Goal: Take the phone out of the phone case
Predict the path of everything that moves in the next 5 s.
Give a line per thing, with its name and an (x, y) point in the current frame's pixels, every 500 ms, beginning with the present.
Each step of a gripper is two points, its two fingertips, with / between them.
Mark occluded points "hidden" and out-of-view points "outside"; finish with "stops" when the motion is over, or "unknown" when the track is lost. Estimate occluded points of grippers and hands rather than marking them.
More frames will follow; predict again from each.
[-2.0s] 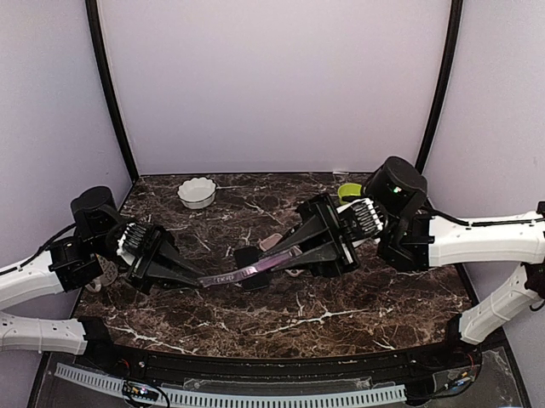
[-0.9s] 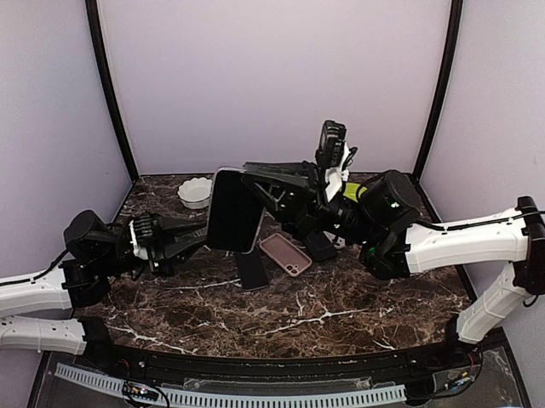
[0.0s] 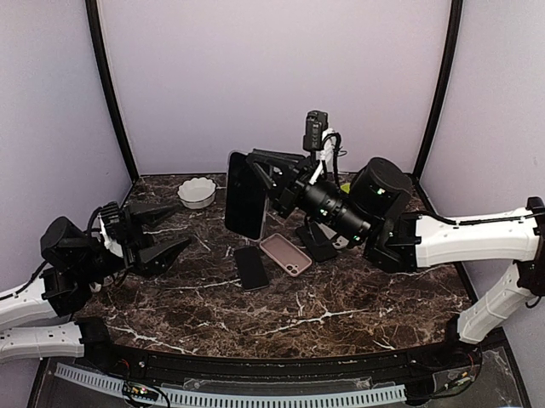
purple phone with black screen: (247, 196) (259, 223) (265, 239) (263, 234) (260, 230) (259, 238) (258, 252) (258, 261) (257, 265) (263, 241) (269, 180)
clear phone case with white ring: (247, 196) (259, 223) (265, 239) (263, 234) (260, 230) (259, 238) (258, 251) (258, 261) (257, 265) (263, 240) (269, 179)
robot's left gripper: (180, 205)/(190, 237) (221, 195)/(221, 225) (236, 210)/(231, 235) (234, 212)/(227, 244) (232, 215)/(226, 244) (242, 220)/(242, 224) (252, 243)/(252, 247) (254, 252)/(254, 257) (254, 255)/(254, 260) (242, 211)/(241, 262) (210, 178)/(220, 213)
robot's right gripper: (250, 155)/(253, 154) (258, 213)/(259, 207) (257, 220)/(256, 213) (254, 220)/(253, 213) (251, 216)/(251, 210) (248, 215)/(248, 209) (266, 257)/(275, 211) (273, 281)/(276, 250) (267, 265)/(267, 261) (275, 260)/(276, 255) (292, 171)/(294, 168)

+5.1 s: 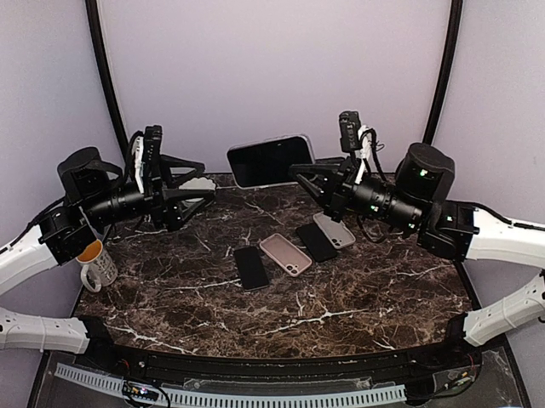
purple phone with black screen: (271, 161) (265, 150) (258, 154) (257, 155) (254, 163) (251, 176) (246, 190) (263, 189) (269, 203) (257, 228) (253, 240)
clear phone case with white ring: (271, 161) (265, 149) (258, 153) (257, 154) (254, 162) (251, 175) (246, 189) (263, 187) (269, 201) (257, 226) (253, 238)
robot's left gripper: (204, 168)/(213, 195) (213, 165)/(205, 185) (211, 168)/(200, 184) (211, 174)/(206, 180) (209, 185)/(205, 190) (207, 202)/(203, 208) (214, 207)/(203, 222) (198, 205)/(188, 237) (192, 240)/(184, 269) (197, 244)/(188, 272) (203, 253)/(194, 282)
robot's right gripper: (291, 168)/(293, 166) (296, 154)/(296, 152) (288, 162)/(287, 160) (288, 163)/(287, 160) (286, 169)/(284, 167) (284, 180)/(282, 179) (284, 194)/(281, 192) (293, 200)/(292, 196) (298, 210)/(299, 205) (277, 241)/(277, 235) (277, 245)/(277, 239)

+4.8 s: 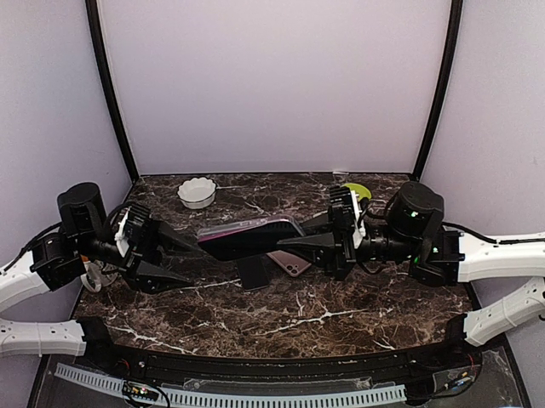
purple phone with black screen: (253, 239) (252, 242) (252, 245) (251, 248) (250, 245) (249, 243) (248, 244) (248, 250) (246, 247) (244, 248) (237, 243)
clear phone case with white ring: (253, 236) (252, 239) (252, 243) (251, 246) (250, 243) (249, 240) (248, 242) (248, 247) (247, 243) (245, 243) (237, 239)
robot's left gripper: (202, 252)/(192, 281) (202, 254)/(194, 281) (193, 245)/(185, 273) (194, 247)/(187, 271) (192, 246)/(185, 270) (202, 250)/(195, 274) (193, 245)/(187, 270) (194, 244)/(189, 268) (197, 244)/(191, 267) (199, 240)/(195, 266) (211, 249)/(207, 269)
robot's right gripper: (277, 243)/(277, 237) (278, 246)/(277, 240) (277, 251)/(277, 245) (277, 250)/(276, 244) (275, 247)/(275, 242) (274, 246)/(274, 240) (273, 248)/(273, 242) (273, 253)/(273, 247) (270, 248)/(270, 243) (269, 251)/(269, 245) (264, 245)/(264, 238)

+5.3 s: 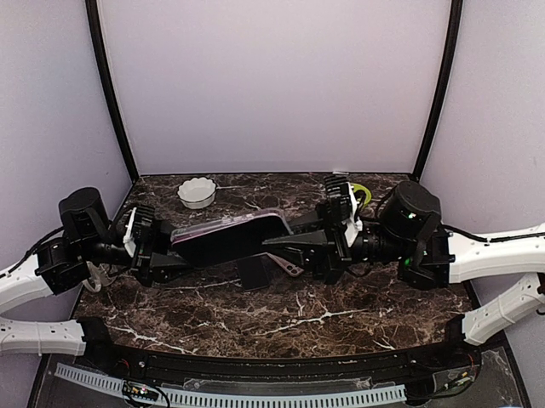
purple phone with black screen: (232, 240) (236, 242) (238, 245) (238, 248) (237, 250) (238, 250) (237, 247) (233, 242) (234, 233) (234, 259) (237, 270)
clear phone case with white ring: (232, 236) (236, 239) (238, 242) (238, 245) (238, 246) (238, 246) (238, 242) (235, 237) (236, 228) (239, 253) (242, 263)
robot's left gripper: (206, 246)/(203, 266) (186, 253)/(183, 273) (191, 251)/(187, 273) (181, 244)/(178, 265) (184, 247)/(180, 267) (186, 247)/(183, 267) (197, 240)/(193, 265) (206, 247)/(205, 251) (210, 237)/(210, 241) (213, 259)/(213, 263) (222, 270)/(222, 273)
robot's right gripper: (262, 242)/(262, 236) (271, 234)/(271, 228) (262, 250)/(262, 243) (262, 252)/(262, 246) (262, 252)/(262, 246) (262, 253)/(262, 247) (260, 251)/(260, 246) (258, 247)/(258, 241) (260, 248)/(269, 212) (251, 256)/(262, 223) (226, 271)/(235, 244)

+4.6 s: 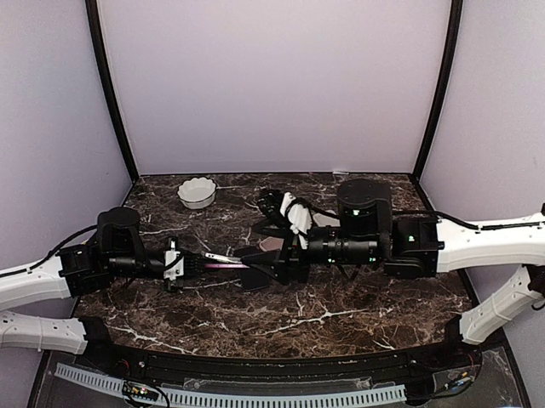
purple phone with black screen: (234, 266) (238, 271) (237, 273) (237, 274) (237, 278) (236, 280) (235, 276) (237, 263) (217, 278) (213, 275) (219, 276)
clear phone case with white ring: (239, 260) (243, 264) (244, 267) (247, 269) (257, 274) (279, 274) (281, 274) (281, 274) (281, 274) (281, 274) (286, 280)
robot's left gripper: (217, 264)/(217, 267) (223, 268)/(222, 271) (222, 269)/(222, 273) (221, 268)/(221, 272) (221, 273)/(220, 276) (220, 275)/(219, 278) (216, 277)/(216, 280) (218, 263)/(219, 265) (199, 283)/(201, 283) (198, 280)/(199, 279) (203, 279)/(205, 278)
robot's right gripper: (242, 261)/(253, 230) (221, 270)/(230, 244) (217, 269)/(225, 250) (219, 266)/(226, 251) (228, 264)/(235, 252) (231, 266)/(238, 254) (275, 260)/(283, 248) (298, 255)/(308, 244) (303, 254)/(314, 244) (283, 264)/(287, 262) (304, 289)/(306, 288)

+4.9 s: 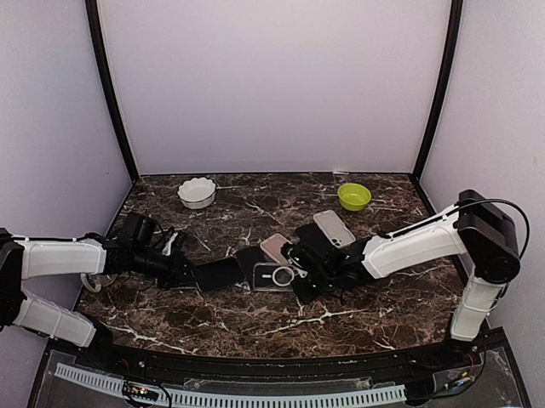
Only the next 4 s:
clear phone case with white ring: (282, 277) (302, 291) (307, 294) stops
robot's left gripper: (202, 279)/(203, 278) (200, 291)/(206, 288) (193, 294)/(207, 287) (169, 257)/(193, 253) (129, 222)/(161, 229) (126, 221)/(157, 227) (125, 218)/(154, 222) stops
robot's right gripper: (298, 286)/(300, 285) (325, 307)/(327, 306) (316, 283)/(327, 278) (342, 219)/(368, 212) (399, 205)/(426, 204) (410, 216)/(442, 216) (414, 218)/(444, 220) (415, 211)/(444, 215) (414, 211)/(441, 214)

